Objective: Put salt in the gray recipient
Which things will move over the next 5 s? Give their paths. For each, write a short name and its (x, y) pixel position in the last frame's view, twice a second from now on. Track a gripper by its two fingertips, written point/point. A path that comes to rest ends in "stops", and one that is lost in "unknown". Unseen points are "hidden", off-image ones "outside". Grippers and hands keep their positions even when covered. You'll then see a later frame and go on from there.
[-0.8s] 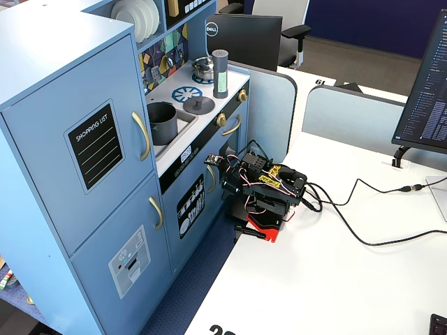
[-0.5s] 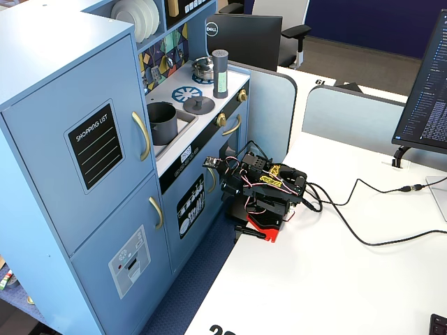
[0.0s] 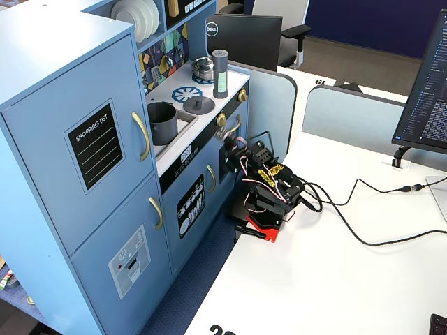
gray salt shaker with green label: (220, 74) (220, 74) (220, 74) (220, 72) (218, 64) (217, 55) (191, 73) (158, 112) (154, 104) (153, 101) (152, 98)
black robot gripper: (227, 170)/(230, 171) (220, 138)/(230, 139) (214, 107)/(230, 106) (208, 79)/(229, 78) (207, 67)/(227, 67) (206, 54)/(224, 56) (180, 68)/(197, 73) (146, 98)/(151, 119) (143, 89)/(145, 110) (142, 85)/(144, 107) (141, 82)/(143, 104)

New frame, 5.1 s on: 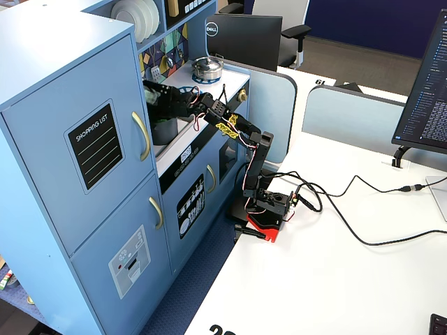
gray salt shaker with green label: (152, 97) (153, 102) (156, 91) (192, 69) (218, 63) (219, 72) stops
black robot gripper: (141, 81)/(142, 103) (143, 88)/(146, 109) (144, 80)/(151, 98) (181, 65)/(196, 73) (207, 63)/(225, 64) (209, 70)/(226, 70) (209, 72)/(227, 72) (208, 71)/(228, 72) (208, 80)/(230, 78) (225, 117)/(230, 116) (217, 185)/(220, 186)

